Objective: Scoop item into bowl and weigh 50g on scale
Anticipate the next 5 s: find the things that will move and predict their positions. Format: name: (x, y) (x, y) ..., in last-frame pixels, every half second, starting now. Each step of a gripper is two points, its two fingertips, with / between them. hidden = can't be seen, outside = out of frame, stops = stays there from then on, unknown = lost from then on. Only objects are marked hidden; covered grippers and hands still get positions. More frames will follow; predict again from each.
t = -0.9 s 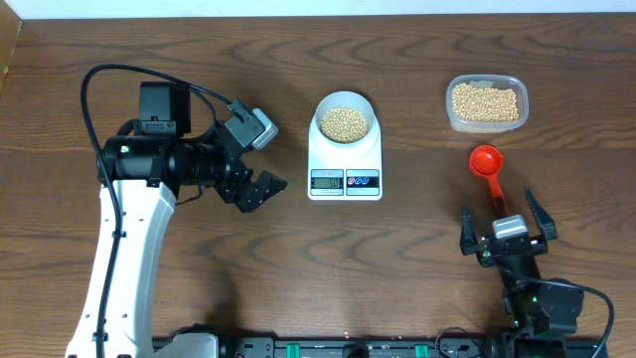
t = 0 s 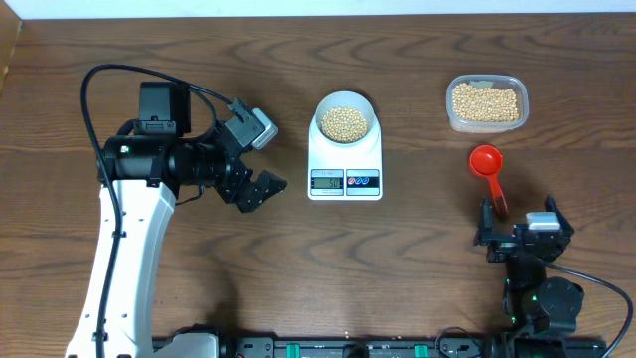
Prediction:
robot's left gripper: (255, 146)/(283, 184) (255, 146)/(283, 184) (255, 146)/(283, 184) (257, 146)/(285, 184) (263, 135)/(300, 174) (247, 189)/(291, 215) (221, 204)/(267, 218) (212, 205)/(260, 216) (199, 202)/(247, 207) (178, 204)/(228, 199) (174, 205)/(224, 199)

